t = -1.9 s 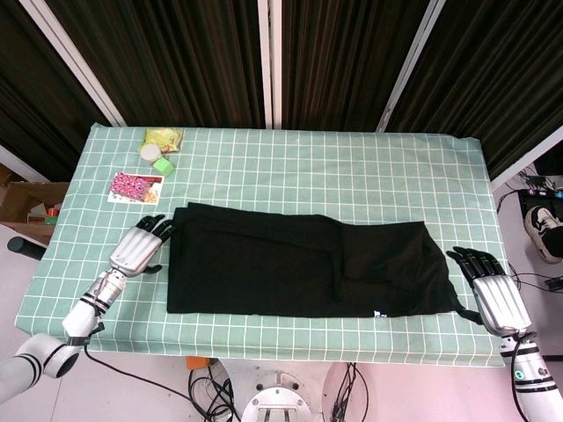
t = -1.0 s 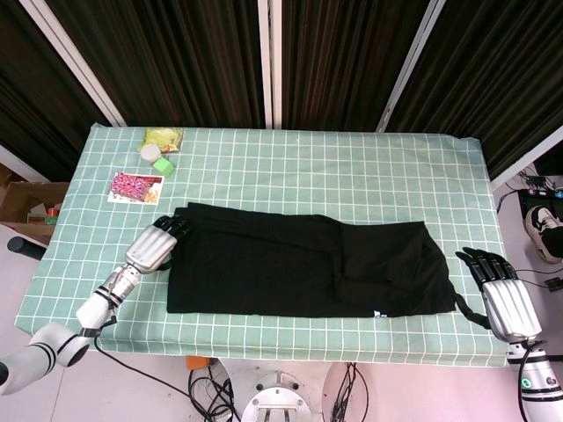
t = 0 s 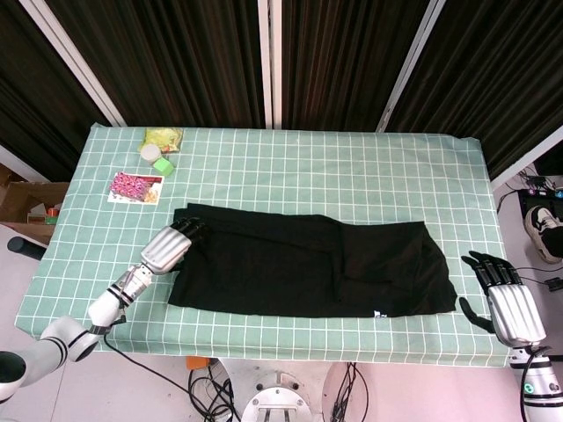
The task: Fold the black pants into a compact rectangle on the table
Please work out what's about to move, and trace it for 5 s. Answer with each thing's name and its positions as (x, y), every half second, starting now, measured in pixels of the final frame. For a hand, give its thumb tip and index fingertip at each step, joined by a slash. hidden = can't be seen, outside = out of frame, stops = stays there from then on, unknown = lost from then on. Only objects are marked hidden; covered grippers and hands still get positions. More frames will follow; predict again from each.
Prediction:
black pants: (305, 264) (294, 264) (266, 264) (211, 263) (227, 265) (253, 264) (270, 262) (274, 262) (275, 262) (277, 266) (277, 266)
left hand: (187, 263)/(208, 229) (177, 262)/(195, 228) (144, 265)/(164, 226) (79, 264)/(99, 222) (133, 254)/(154, 220) (220, 252)/(239, 223) (306, 254)/(316, 230) (333, 249)/(336, 227) (335, 247)/(342, 226) (299, 258)/(319, 214) (285, 279)/(305, 241)
right hand: (462, 298)/(461, 258) (463, 298)/(462, 259) (464, 298)/(463, 260) (463, 302)/(462, 265) (468, 303)/(468, 265) (479, 305)/(481, 267) (490, 306)/(494, 269) (496, 307)/(501, 269) (501, 308)/(506, 270) (493, 303)/(498, 265) (488, 300)/(491, 262)

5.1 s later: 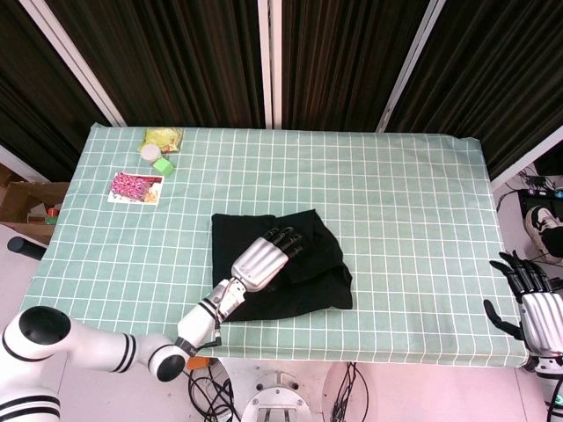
black pants: (277, 266) (277, 266) (278, 266) (278, 263) (279, 260) (280, 259) (280, 259) (280, 258) (282, 258) (290, 255) (296, 252)
left hand: (283, 283)/(303, 249) (304, 274)/(317, 249) (315, 241)/(320, 217) (322, 228)/(328, 203) (319, 222)/(329, 188) (310, 227)/(322, 190) (312, 213)/(321, 179) (307, 216)/(317, 185) (278, 243)/(292, 200) (236, 274)/(250, 229) (216, 288)/(230, 245)
right hand: (486, 300)/(490, 262) (494, 304)/(499, 266) (496, 306)/(502, 268) (499, 307)/(507, 270) (496, 306)/(503, 268) (492, 306)/(499, 269) (492, 307)/(499, 270) (455, 297)/(450, 264) (389, 267)/(365, 249) (361, 253)/(344, 232) (358, 261)/(342, 240)

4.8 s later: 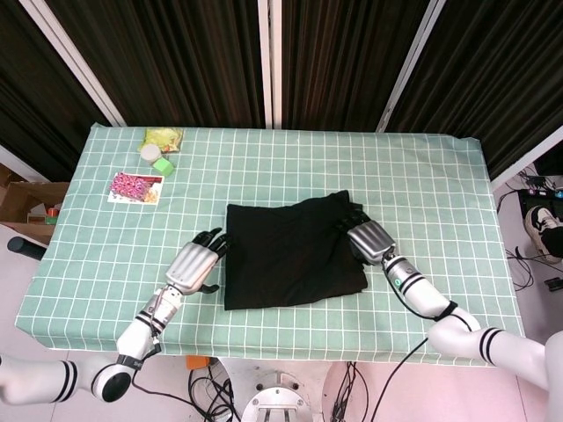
black pants: (296, 252) (296, 252) (297, 255) (297, 256) (297, 256) (297, 256) (286, 259) (224, 256) (209, 254) (223, 251) (233, 251)
left hand: (219, 287)/(232, 243) (212, 291)/(226, 249) (204, 282)/(220, 244) (206, 267)/(226, 236) (225, 269)/(245, 239) (235, 271)/(258, 242) (222, 274)/(243, 243) (159, 270)/(179, 238) (166, 265)/(186, 234) (223, 258)/(238, 232) (259, 253)/(270, 230)
right hand: (353, 247)/(338, 225) (366, 283)/(347, 262) (372, 301)/(353, 280) (416, 277)/(394, 252) (431, 274)/(410, 247) (435, 276)/(417, 249) (434, 277)/(416, 250) (434, 280)/(414, 253) (441, 285)/(422, 257) (446, 285)/(429, 257) (449, 285)/(432, 257)

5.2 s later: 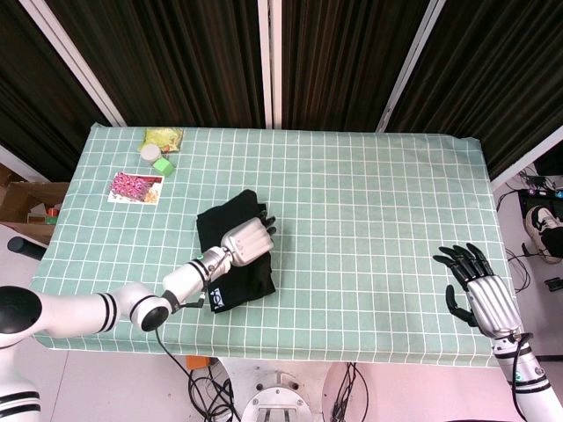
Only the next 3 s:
black pants: (235, 251) (238, 251) (238, 251) (241, 254) (246, 258) stops
left hand: (267, 251)/(276, 230) (238, 250)/(264, 207) (189, 252)/(205, 208) (180, 254)/(195, 212) (188, 251)/(202, 212) (163, 251)/(171, 209) (115, 262)/(114, 216)
right hand: (449, 285)/(433, 257) (444, 285)/(428, 258) (359, 287)/(335, 267) (295, 298)/(272, 283) (307, 307)/(283, 293) (386, 289)/(368, 263) (478, 277)/(472, 237)

